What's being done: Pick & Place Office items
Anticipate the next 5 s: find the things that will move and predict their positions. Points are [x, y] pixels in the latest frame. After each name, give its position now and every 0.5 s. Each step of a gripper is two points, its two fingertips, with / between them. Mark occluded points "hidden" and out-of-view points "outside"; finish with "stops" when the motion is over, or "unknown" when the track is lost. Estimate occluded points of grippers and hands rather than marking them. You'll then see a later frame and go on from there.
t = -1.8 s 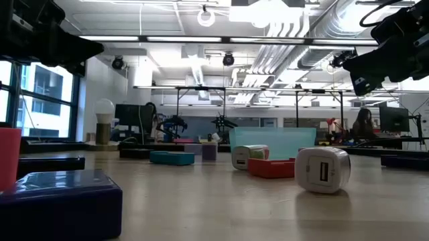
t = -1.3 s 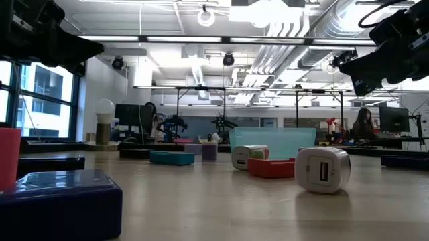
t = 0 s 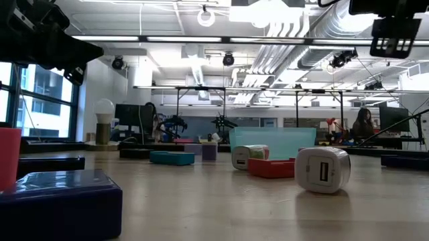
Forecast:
robot's right gripper: outside/[382, 26] [325, 31]/[326, 50] [306, 40]/[307, 54] [309, 32]/[308, 55] [338, 56]/[337, 83] [341, 11]/[338, 56] [314, 79]/[333, 95] [304, 136]/[328, 137] [295, 139]/[320, 141] [301, 145]/[328, 145] [307, 164]/[330, 160]

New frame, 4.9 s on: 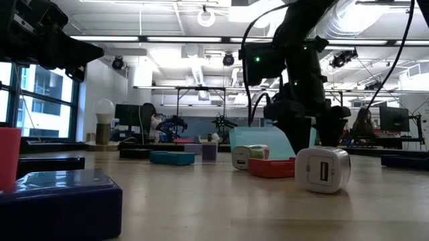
small red box: hidden hidden [337, 155] [331, 123] [303, 73] [282, 63] [267, 79] [266, 111] hidden hidden hidden
robot's right gripper: [307, 163]/[331, 158] [315, 163]/[327, 161] [317, 162]/[327, 160] [319, 128]/[329, 127] [291, 77]/[300, 79] [265, 46]/[275, 52] [254, 81]/[265, 84] [255, 112]/[267, 114] [258, 135]/[270, 135] [256, 135]/[268, 135] [262, 146]/[274, 146]

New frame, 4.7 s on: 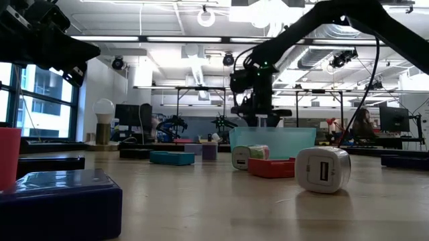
robot's right gripper: [257, 140]/[269, 140] [263, 149]/[275, 149] [261, 150]/[275, 149] [262, 150]/[275, 149] [263, 150]/[276, 149] [258, 145]/[279, 144] [257, 94]/[278, 101] [282, 60]/[299, 72] [308, 52]/[322, 60] [382, 81]/[378, 77] [390, 91]/[404, 93]

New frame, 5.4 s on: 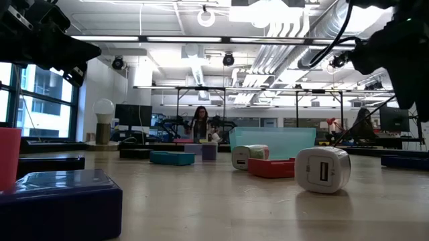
flat dark blue box: [409, 162] [409, 162] [409, 162] [409, 162] [407, 162] [406, 163] [361, 138] [319, 104] [278, 64] [237, 24] [224, 5]
robot's left gripper: [100, 56]/[99, 55] [100, 56]/[100, 56] [100, 56]/[100, 56] [100, 56]/[100, 56] [100, 56]/[100, 56] [100, 56]/[100, 56] [101, 53]/[101, 53] [102, 45]/[102, 45] [106, 28]/[97, 16] [129, 19]/outside [182, 21]/outside
robot's right gripper: [405, 112]/[427, 121] [408, 138]/outside [407, 159]/[428, 151] [408, 174]/outside [411, 177]/outside [414, 175]/[421, 173] [364, 149]/[369, 150] [288, 104]/[292, 109] [246, 71]/[249, 77] [220, 20]/[221, 28] outside/[219, 9]

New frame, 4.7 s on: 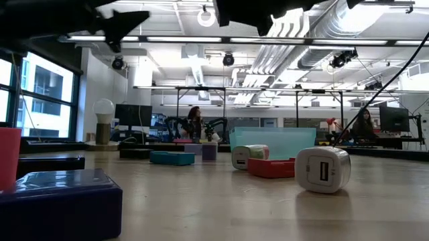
flat dark blue box: [221, 8] [225, 6] [223, 13] [223, 12] [224, 13] [225, 15] [224, 20] [224, 29] [224, 27] [222, 28] [214, 33]
robot's left gripper: [154, 12]/outside [186, 20]/outside [187, 16]/outside [195, 17]/outside [215, 18]/[216, 0] [217, 11]/outside [223, 9]/outside [232, 16]/outside [231, 16]/[234, 5] [231, 16]/[233, 6] [225, 22]/[227, 10]
robot's right gripper: [217, 5]/[217, 14] [221, 0]/[220, 10] [219, 10]/[220, 19] [219, 9]/[220, 18] [220, 12]/[220, 20] [220, 12]/[220, 21] [220, 18]/[221, 26] [218, 26]/[219, 33] [218, 25]/[219, 32] [218, 26]/[219, 37] [219, 28]/[221, 43]

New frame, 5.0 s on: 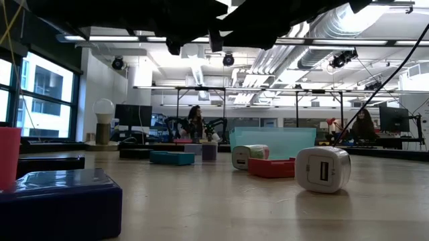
flat dark blue box: [214, 33] [172, 16] hidden hidden hidden hidden hidden hidden hidden hidden hidden
robot's left gripper: [225, 22]/[227, 10] [192, 7]/outside outside [71, 21]/[71, 2] outside outside outside outside outside outside outside
robot's right gripper: [219, 28]/[221, 43] [220, 36]/[227, 44] [220, 37]/[228, 45] [222, 41]/[229, 48] [222, 43]/[230, 50] [223, 44]/[229, 52] [223, 44]/[229, 51] [223, 43]/[228, 51] stops

